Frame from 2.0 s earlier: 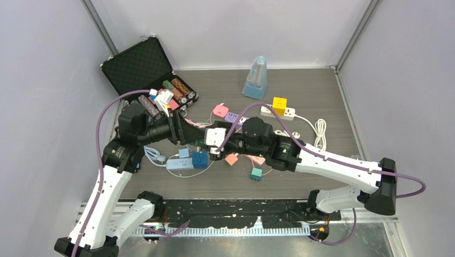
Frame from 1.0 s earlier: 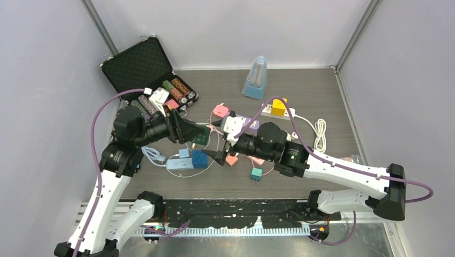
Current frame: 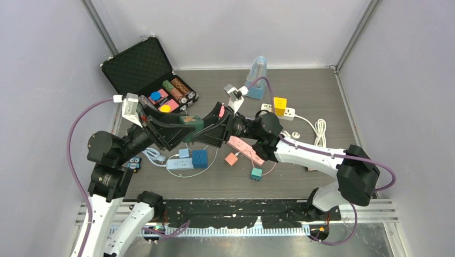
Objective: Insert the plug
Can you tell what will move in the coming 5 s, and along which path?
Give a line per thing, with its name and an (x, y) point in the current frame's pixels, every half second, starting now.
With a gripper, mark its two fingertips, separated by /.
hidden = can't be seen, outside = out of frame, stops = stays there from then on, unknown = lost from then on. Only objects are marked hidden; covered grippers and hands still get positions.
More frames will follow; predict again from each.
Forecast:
dark green cube adapter: (192, 127) (192, 133) (194, 145) (197, 151) (197, 145) (211, 125) (227, 106) (234, 108) (239, 111) (241, 113) (242, 114)
robot's left gripper: (190, 117)/(195, 125) (191, 123)/(197, 132) (197, 140)/(201, 148) (198, 145)/(202, 153) (195, 141)/(202, 148) (204, 120)/(214, 123) (223, 99)/(233, 100) (230, 104)/(240, 105) (235, 107)/(245, 108) (237, 110)/(248, 112) (237, 110)/(248, 111)
robot's right gripper: (192, 136)/(189, 128) (193, 144)/(191, 133) (198, 157)/(196, 144) (200, 161)/(198, 148) (206, 154)/(206, 137) (238, 124)/(250, 117) (251, 117)/(258, 118) (247, 118)/(251, 118) (252, 137)/(255, 137) stops

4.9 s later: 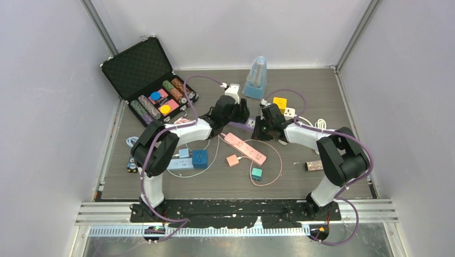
dark green cube adapter: (242, 114) (242, 116) (242, 119) (242, 122) (244, 123) (244, 119) (242, 120) (242, 120) (240, 121) (240, 121) hidden
bundled white cord with round plug: (282, 136) (282, 136) hidden hidden hidden (281, 137) (281, 137) (281, 137) (279, 138) (277, 138) (271, 140)
robot's left gripper: (237, 110)/(248, 112) (236, 110)/(247, 112) (238, 114)/(249, 116) (239, 115)/(250, 118) (235, 119)/(250, 124) (227, 106)/(245, 111) (195, 110)/(215, 112) (178, 118)/(198, 117) (174, 121)/(194, 119) stops
robot's right gripper: (253, 137)/(256, 138) (253, 138)/(257, 138) (253, 137)/(257, 137) (254, 141)/(257, 142) (252, 137)/(258, 138) (248, 124)/(262, 124) (236, 111)/(250, 100) (239, 123)/(248, 111) (238, 125)/(243, 116) (237, 127)/(245, 118) (233, 125)/(243, 119)

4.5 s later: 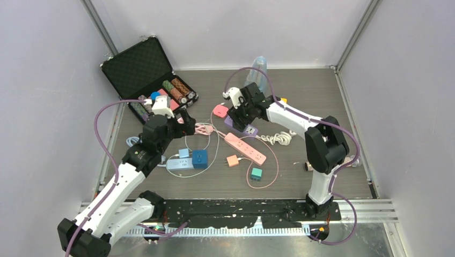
dark green cube adapter: (240, 121) hidden hidden hidden hidden hidden (250, 119) (254, 113) hidden hidden hidden
purple power strip: (241, 126) (238, 125) (235, 123) (232, 121) (239, 123) (246, 124) (251, 122) (255, 117) (257, 114) hidden hidden
bundled white cord with round plug: (277, 138) (271, 140) (266, 142) (262, 143) (267, 145) (272, 148) (276, 149) stops
robot's right gripper: (237, 127)/(245, 118) (233, 125)/(243, 119) (230, 123)/(241, 118) (229, 121)/(241, 116) (238, 117)/(250, 113) (250, 135)/(265, 128) (255, 133)/(269, 124) (251, 121)/(264, 113) (216, 107)/(232, 100) (210, 106)/(226, 100) (210, 111)/(226, 105)

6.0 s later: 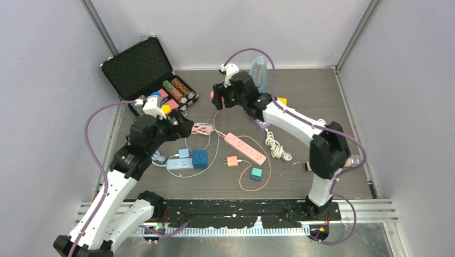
pink square plug adapter: (217, 96) (210, 133) (208, 136) (206, 136) (204, 143) (204, 152) (206, 156) (205, 149) (204, 138) (205, 135) (205, 139)
robot's left gripper: (173, 124)/(192, 121) (186, 124)/(202, 122) (207, 134)/(213, 133) (209, 137)/(210, 137) (203, 139)/(204, 140) (206, 151)/(207, 153) (207, 155)/(208, 157) (204, 148)/(208, 161) (206, 143)/(208, 148) (206, 143)/(207, 145) (203, 146)/(204, 148)
robot's right gripper: (213, 102)/(226, 96) (210, 141)/(217, 128) (207, 145)/(212, 130) (206, 147)/(212, 129) (210, 154)/(213, 131) (209, 151)/(209, 138) (208, 153)/(208, 149) (209, 149)/(209, 145) (210, 139)/(210, 135) (209, 144)/(210, 129) (209, 147)/(210, 123)

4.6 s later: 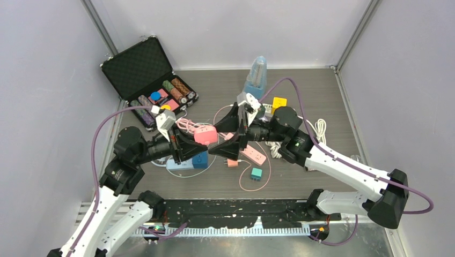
pink square plug adapter: (205, 135) (204, 140) (202, 145) (200, 146) (199, 146) (199, 146) (197, 144) (188, 140) (175, 155) hidden (177, 158)
robot's left gripper: (206, 143)/(207, 145) (203, 148)/(204, 150) (202, 152)/(203, 154) (201, 152)/(202, 155) (201, 152)/(202, 154) (201, 153)/(202, 155) (197, 146)/(203, 160) (147, 139)/(168, 154) (136, 146)/(159, 159) stops
robot's right gripper: (209, 149)/(209, 129) (208, 146)/(209, 123) (205, 152)/(205, 138) (204, 153)/(203, 141) (203, 156)/(202, 142) (202, 153)/(202, 143) (201, 151)/(201, 147) (193, 144)/(193, 140) (180, 159)/(180, 155) (179, 159)/(180, 155) (181, 163)/(181, 159)

